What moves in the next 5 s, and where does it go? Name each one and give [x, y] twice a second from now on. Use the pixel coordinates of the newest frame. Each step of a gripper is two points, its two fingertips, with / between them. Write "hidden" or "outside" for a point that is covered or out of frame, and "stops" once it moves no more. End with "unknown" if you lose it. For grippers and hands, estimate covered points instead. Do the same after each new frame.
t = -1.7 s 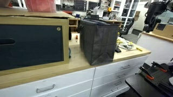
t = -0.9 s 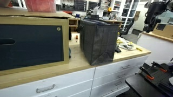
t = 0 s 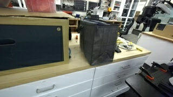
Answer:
gripper: [142, 31]/[137, 29] [137, 33]/[129, 31] [139, 38]/[130, 36] [138, 44]/[130, 41] [140, 48]/[133, 45] [145, 50]/[137, 48] [145, 51]/[138, 48] [141, 50]/[138, 49] [137, 47]/[137, 47] [140, 48]/[136, 47] [142, 49]/[135, 46]

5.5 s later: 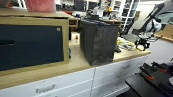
gripper: [144, 51]/[136, 48] [140, 50]/[137, 49] [138, 48]/[138, 48] [137, 44]/[136, 44] [141, 48]/[135, 46] [143, 49]/[136, 47] [143, 49]/[136, 47] [142, 49]/[135, 47] [140, 50]/[133, 48] [139, 50]/[136, 49] [139, 50]/[138, 50]

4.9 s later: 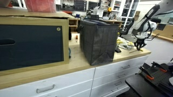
yellow T-handle hex key: [137, 50] [137, 49] [139, 37] [137, 24] [131, 14] [124, 10] [119, 12] [117, 20] [116, 24] hidden hidden
gripper: [139, 50]/[138, 50] [139, 49]/[138, 49] [140, 37]/[139, 37] [139, 21]/[138, 21] [132, 10]/[131, 10] [127, 8]/[126, 8] [120, 10]/[119, 10] [116, 15]/[115, 15] [116, 19]/[116, 19] [115, 23]/[115, 23] [113, 27]/[112, 27]

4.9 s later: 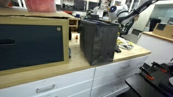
gripper: [113, 26]/[112, 26] [114, 28]/[113, 28] [117, 30]/[116, 30] [118, 30]/[117, 30] [122, 32]/[117, 32] [124, 31]/[117, 31] [123, 27]/[116, 26] [126, 21]/[118, 18] [127, 20]/[120, 17] [129, 19]/[122, 15] [136, 15]/[128, 11]

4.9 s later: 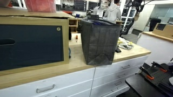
gripper: [135, 16]/[127, 12] [139, 14]/[132, 11] [138, 15]/[132, 12] [136, 16]/[130, 14] [129, 20]/[124, 19] [125, 23]/[123, 22] [123, 24]/[123, 23] [122, 24]/[122, 24] [119, 24]/[118, 24] [116, 27]/[117, 27] [116, 25]/[117, 25]

